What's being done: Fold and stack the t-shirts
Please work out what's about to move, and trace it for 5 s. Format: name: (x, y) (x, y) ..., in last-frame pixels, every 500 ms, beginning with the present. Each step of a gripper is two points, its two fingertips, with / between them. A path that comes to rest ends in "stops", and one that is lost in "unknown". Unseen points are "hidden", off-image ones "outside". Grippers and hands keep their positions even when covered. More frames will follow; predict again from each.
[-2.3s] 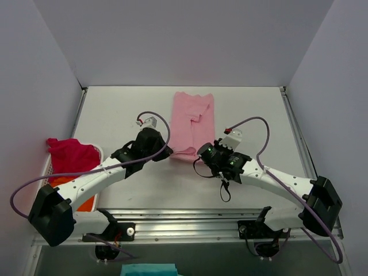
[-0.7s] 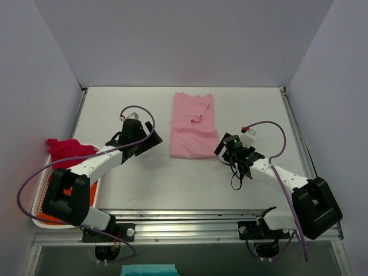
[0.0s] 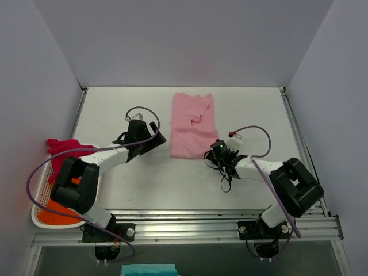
pink t-shirt: (194, 126) (193, 123) (193, 120) (194, 124) (194, 127) (192, 131) (186, 139) (180, 140) (178, 139) (180, 135) (181, 132)
robot's left gripper: (151, 147)/(166, 139) (151, 148)/(166, 140) (165, 158)/(180, 152) (169, 158)/(184, 151) (176, 152)/(185, 147) (171, 153)/(171, 153) (166, 147)/(166, 147) (159, 140)/(159, 139) (157, 132)/(157, 132) (159, 108)/(170, 99) (141, 100)/(153, 90)
robot's right gripper: (211, 154)/(219, 159) (212, 146)/(214, 147) (212, 144)/(212, 144) (212, 150)/(212, 150) (212, 151)/(212, 151) (210, 152)/(210, 152) (210, 145)/(210, 145) (203, 136)/(203, 136) (197, 133)/(197, 133) (195, 106)/(209, 115) (206, 108)/(221, 118)

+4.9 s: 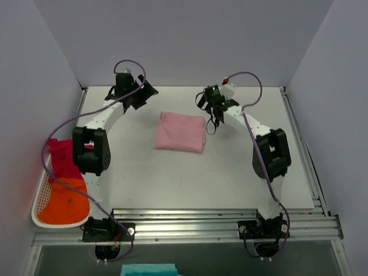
pink t-shirt: (181, 132) (181, 132) (181, 133) (180, 132) (176, 126) (175, 125) (175, 125) (175, 125) (175, 125) (174, 123) (245, 105)
robot's left gripper: (146, 102)/(158, 91) (148, 109)/(161, 100) (161, 120)/(173, 111) (165, 113)/(176, 105) (154, 108)/(164, 99) (145, 105)/(154, 95) (141, 115)/(150, 104) (140, 111)/(148, 101) (139, 113)/(148, 103) (132, 111)/(140, 101) (131, 110)/(139, 99)
robot's right gripper: (204, 104)/(219, 114) (208, 132)/(223, 141) (206, 133)/(220, 142) (205, 128)/(218, 137) (206, 127)/(220, 136) (193, 130)/(206, 138) (182, 132)/(194, 140) (189, 124)/(203, 131) (183, 125)/(196, 132) (192, 126)/(192, 126) (259, 111)/(260, 112)

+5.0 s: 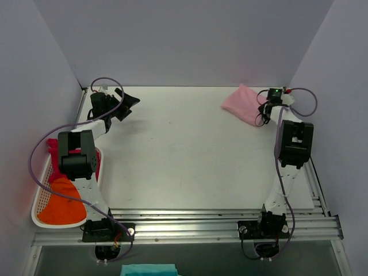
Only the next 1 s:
pink t-shirt: (246, 105) (281, 103) (281, 103)
robot's right gripper: (259, 111)/(260, 112) (262, 100)/(273, 115) (232, 107)/(249, 118)

